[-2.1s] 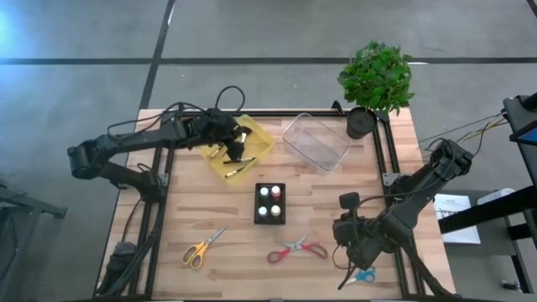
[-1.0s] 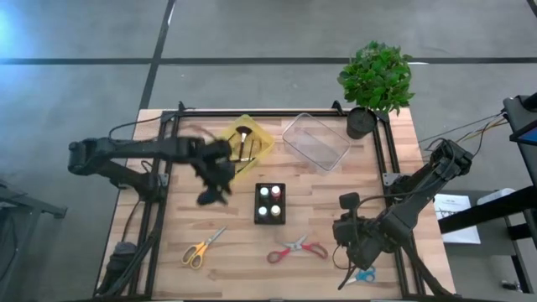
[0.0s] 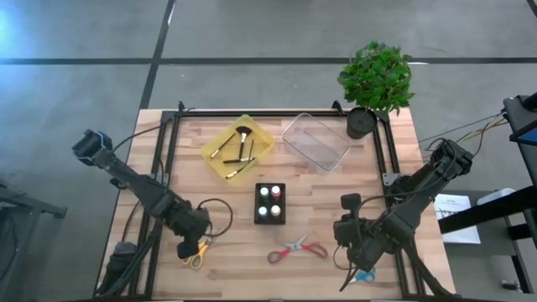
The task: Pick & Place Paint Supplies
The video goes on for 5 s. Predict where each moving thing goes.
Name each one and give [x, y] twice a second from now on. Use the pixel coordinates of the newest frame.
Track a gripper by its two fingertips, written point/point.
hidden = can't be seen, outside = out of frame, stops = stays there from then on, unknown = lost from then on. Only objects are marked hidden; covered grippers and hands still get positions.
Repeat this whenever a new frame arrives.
yellow-handled scissors: [201, 249] [201, 249] [201, 249] [202, 250] [203, 250] [211, 252] [219, 253] stops
robot's left gripper: [191, 231]/[193, 247] [186, 242]/[189, 252] [190, 245]/[191, 251] [190, 244]/[193, 251] [192, 247]/[192, 248] [205, 245]/[205, 245] [204, 248]/[204, 248] [209, 266]/[209, 271] [212, 276]/[211, 282] [213, 268]/[213, 275] [215, 270]/[216, 276]

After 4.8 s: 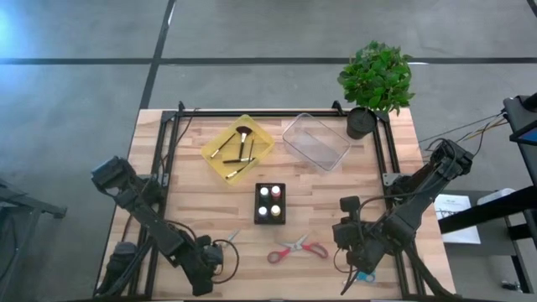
yellow-handled scissors: [218, 253] [218, 255] [221, 265] [237, 273] [237, 273] [235, 272] [226, 261] [213, 243] [211, 239] [214, 243] [216, 244]
robot's left gripper: [214, 269]/[214, 275] [215, 270]/[215, 271] [221, 272]/[221, 272] [219, 274]/[219, 275] [225, 278]/[225, 284] [227, 279]/[226, 286] [219, 260]/[220, 266] [205, 241]/[206, 247] [205, 243]/[205, 250] [208, 250]/[207, 256] [214, 247]/[214, 254]
robot's right gripper: [333, 226]/[333, 226] [333, 227]/[333, 226] [332, 230]/[332, 230] [329, 236]/[329, 236] stops

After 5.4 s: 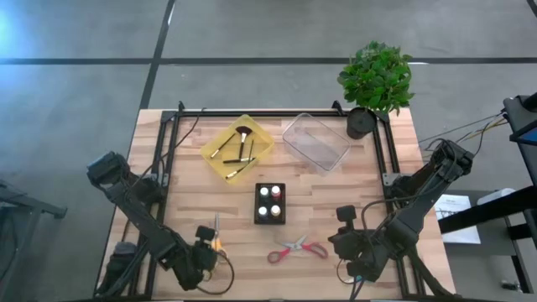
yellow-handled scissors: [216, 242] [216, 242] [213, 241] [222, 239] [230, 244] [237, 261] [239, 285] [241, 286] [243, 288] [243, 293] [243, 294]
robot's left gripper: [214, 254]/[212, 261] [211, 261]/[208, 267] [214, 259]/[213, 262] [230, 255]/[230, 256] [241, 258]/[241, 259] [240, 282]/[239, 284] outside outside outside stops
robot's right gripper: [329, 238]/[329, 238] [329, 238]/[329, 238] [329, 238]/[329, 238] [327, 240]/[327, 240] [313, 250]/[313, 250] [303, 261]/[303, 261] [290, 270]/[283, 259] [269, 280]/[258, 266] [262, 289]/[251, 275] [257, 294]/[244, 281] [256, 297]/[243, 284]

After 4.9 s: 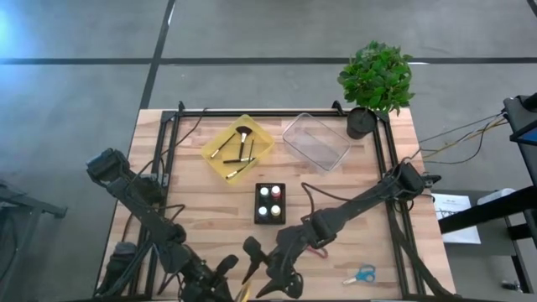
yellow-handled scissors: [243, 294] [244, 294] [244, 294] [245, 294] [245, 294] [247, 294] [248, 294] [249, 295] [252, 296] [260, 274] [285, 213]
robot's left gripper: outside outside outside outside outside outside outside outside outside [236, 269]/[222, 286] [237, 197]/[239, 215]
robot's right gripper: [256, 297]/[243, 284] [257, 299]/[246, 290] [256, 298]/[249, 293] [259, 297]/[252, 291] [264, 286]/[258, 280] [259, 284]/[253, 278] [259, 284]/[253, 279] [255, 282]/[254, 281] [255, 284]/[255, 284] [266, 279]/[266, 279] [298, 199]/[298, 199]

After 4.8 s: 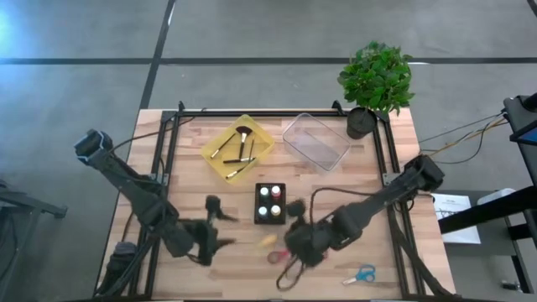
yellow-handled scissors: [271, 240] [306, 172] [309, 136] [310, 141] [311, 143] stops
robot's left gripper: [240, 221]/[237, 241] [235, 188]/[239, 205] [236, 194]/[239, 212] [237, 196]/[239, 214] [237, 196]/[240, 215] [237, 196]/[240, 215] [237, 196]/[240, 215] [239, 198]/[242, 216] stops
robot's right gripper: [287, 231]/[287, 231] [314, 163]/[314, 163] [323, 149]/[323, 149] [322, 149]/[322, 149] [322, 149]/[322, 149] [321, 152]/[324, 146] [314, 182]/[315, 175] [321, 240]/[319, 231] [306, 261]/[302, 251] [294, 257]/[291, 247] [295, 249]/[293, 240]

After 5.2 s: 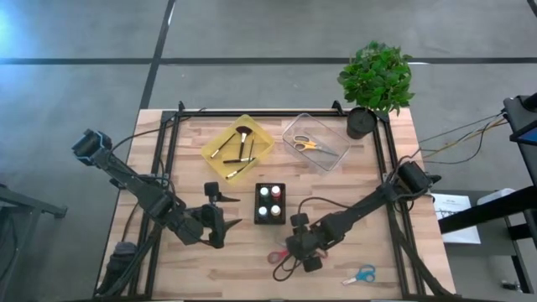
red-handled scissors: [297, 250] [299, 252] [300, 254] [302, 246] [304, 198] [313, 154] [319, 142] [319, 144] [318, 142] [316, 145] [315, 147]
robot's right gripper: [296, 251]/[294, 242] [297, 252]/[295, 243] [296, 250]/[295, 246] [299, 256]/[297, 250] [303, 215]/[303, 209] [312, 144]/[313, 139] [316, 145]/[318, 141] [318, 144]/[320, 140] [319, 141]/[322, 136] [318, 150]/[323, 139] [329, 200]/[330, 186]

